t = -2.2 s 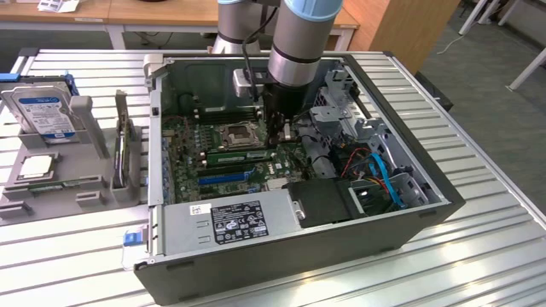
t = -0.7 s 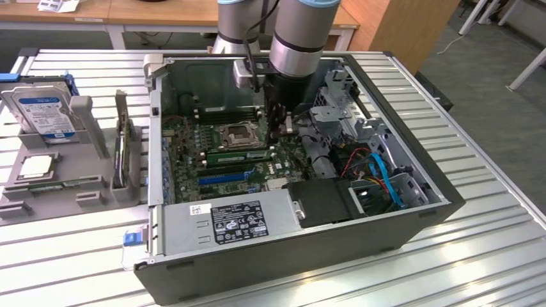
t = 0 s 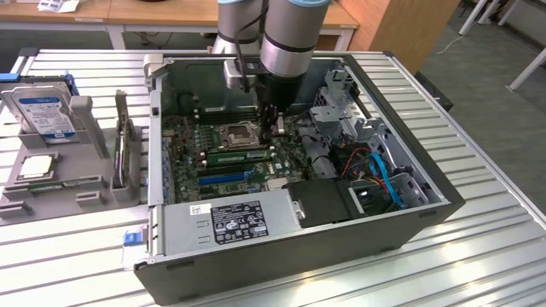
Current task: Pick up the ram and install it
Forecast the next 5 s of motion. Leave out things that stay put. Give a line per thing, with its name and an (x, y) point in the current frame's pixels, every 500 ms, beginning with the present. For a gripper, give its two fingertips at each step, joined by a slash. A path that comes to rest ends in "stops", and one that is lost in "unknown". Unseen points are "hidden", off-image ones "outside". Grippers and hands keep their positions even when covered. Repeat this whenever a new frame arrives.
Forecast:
black gripper: (266, 142)/(265, 140) (259, 144)/(258, 141) (252, 145)/(251, 142) (245, 146)/(244, 143) (239, 146)/(239, 144) (235, 147)/(234, 144) stops

